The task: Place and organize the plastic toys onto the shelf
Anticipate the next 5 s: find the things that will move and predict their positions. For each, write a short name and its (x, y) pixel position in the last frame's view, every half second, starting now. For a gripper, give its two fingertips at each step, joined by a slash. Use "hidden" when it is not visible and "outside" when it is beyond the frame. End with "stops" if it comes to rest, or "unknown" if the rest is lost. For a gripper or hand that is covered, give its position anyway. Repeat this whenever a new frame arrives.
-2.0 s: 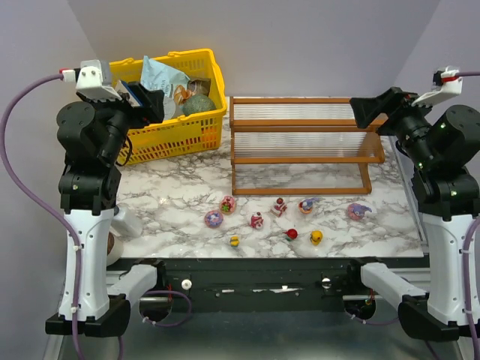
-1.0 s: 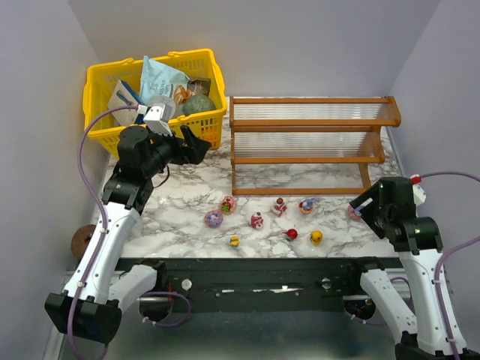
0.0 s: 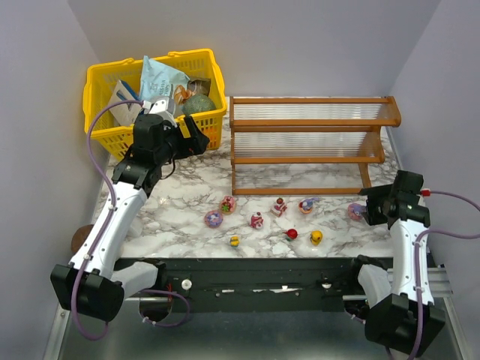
purple bunny toy on pink base: (358, 211) (358, 211) (358, 211) (358, 211) (360, 206) (362, 193) (358, 185) (355, 180) (348, 176) stops
robot's right gripper: (360, 194)/(363, 212) (362, 198)/(363, 212) (365, 201)/(365, 213) (363, 206)/(363, 213) (363, 208)/(363, 208) (365, 195)/(365, 195) (363, 184)/(363, 184) (360, 180)/(360, 180) (354, 176)/(354, 176) (354, 178)/(354, 180) (355, 168)/(357, 178)

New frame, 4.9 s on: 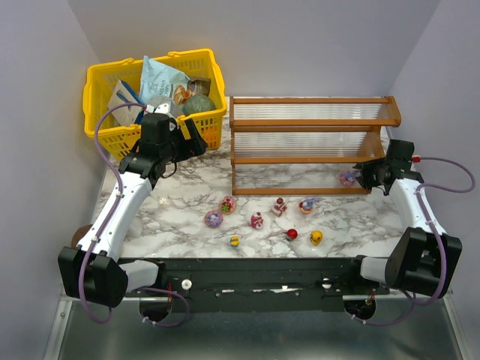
small purple bunny toy in orange cup: (307, 205) (307, 205) (307, 205) (307, 205) (308, 204) (308, 200) (306, 188) (304, 182) (302, 180) (301, 178) (301, 175)
robot's left gripper: (183, 150)/(206, 144) (182, 150)/(205, 144) (186, 153)/(208, 146) (190, 156)/(211, 148) (190, 156)/(212, 149) (190, 156)/(212, 149) (190, 156)/(211, 149) (190, 159)/(211, 152) stops
robot's right gripper: (355, 168)/(357, 178) (354, 166)/(357, 180) (323, 178)/(330, 190) (307, 196)/(311, 203) (308, 203)/(309, 204) (309, 197)/(309, 197) (309, 186)/(309, 186) (306, 180)/(306, 180) (303, 178)/(303, 178) (301, 175)/(302, 177) (300, 167)/(304, 177)

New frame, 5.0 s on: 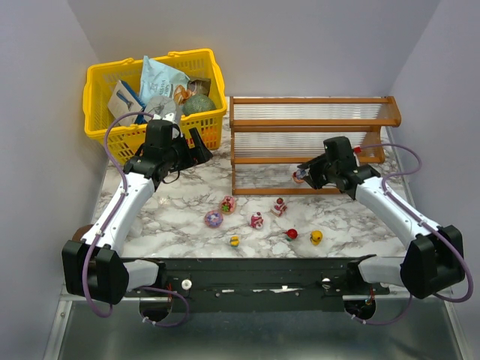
purple bunny toy on pink donut: (214, 218) (214, 218) (214, 218) (214, 218) (212, 220) (202, 219) (211, 202) (232, 219) (236, 217) (238, 218) (237, 213)
robot's left gripper: (190, 161)/(211, 155) (189, 162)/(210, 155) (183, 188)/(204, 180) (161, 195)/(185, 184) (156, 197)/(180, 187) (156, 198)/(180, 187) (181, 190)/(203, 189) (213, 197)/(225, 202) (228, 220)/(238, 226) (236, 222)/(242, 225) (238, 218)/(243, 220)
robot's right gripper: (300, 167)/(304, 177) (299, 163)/(304, 174) (257, 186)/(267, 195) (212, 222)/(224, 231) (207, 224)/(215, 232) (212, 230)/(212, 230) (228, 209)/(228, 209) (251, 217)/(251, 217) (252, 213)/(252, 213) (254, 217)/(254, 217) (249, 219)/(260, 206)

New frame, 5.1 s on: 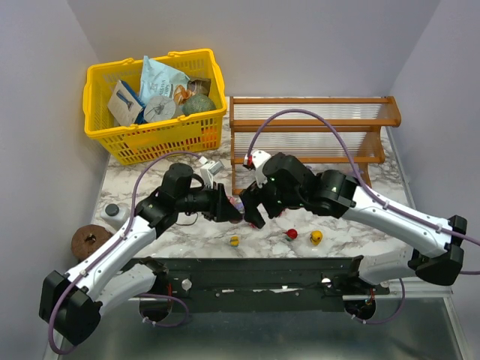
purple bunny toy on pink donut: (235, 211) (235, 190) (235, 185) (235, 184) (235, 185) (240, 185) (256, 194) hidden hidden hidden hidden
robot's left gripper: (237, 214)/(243, 216) (235, 195)/(240, 194) (236, 189)/(241, 187) (235, 188)/(240, 186) (235, 190)/(240, 188) (226, 198)/(241, 195) (206, 197)/(226, 196) (193, 198)/(215, 198) (185, 200)/(207, 200) stops
robot's right gripper: (246, 217)/(264, 199) (242, 195)/(260, 191) (234, 178)/(249, 178) (232, 177)/(240, 177) (232, 178)/(240, 178) (239, 178)/(248, 178) (254, 186)/(263, 186) (255, 191)/(263, 191) (249, 188)/(257, 189) (252, 185)/(260, 186) (254, 180)/(262, 181)

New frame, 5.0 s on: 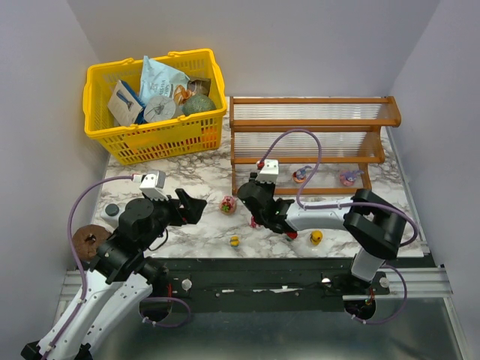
robot's left gripper: (183, 200)/(205, 201) (183, 200)/(205, 201) (183, 200)/(205, 201) (183, 200)/(206, 201) (184, 201)/(206, 202) (184, 201)/(206, 202) (192, 202)/(213, 198) (220, 195)/(228, 185) (236, 179)/(239, 170) (244, 175)/(247, 165) (245, 173)/(246, 170)
robot's right gripper: (254, 180)/(262, 181) (251, 176)/(259, 177) (252, 174)/(259, 175) (252, 170)/(258, 171) (257, 168)/(257, 168) (253, 179)/(253, 179) (257, 175)/(259, 175) (282, 189)/(289, 192) (290, 195)/(297, 198) (292, 196)/(299, 199) (295, 197)/(302, 200)

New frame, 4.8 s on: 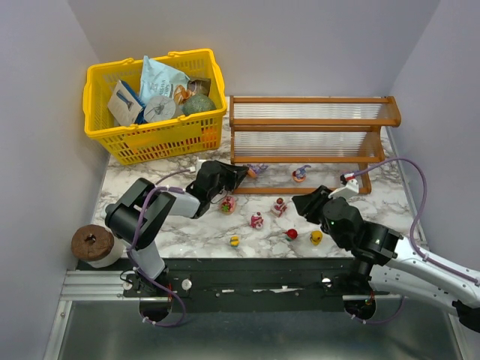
robot's left gripper: (246, 171)/(247, 167) (245, 174)/(245, 172) (244, 177)/(246, 168) (248, 174)/(250, 168) (248, 174)/(249, 171) (247, 176)/(248, 174) (246, 179)/(246, 176) (244, 182)/(245, 180) stops

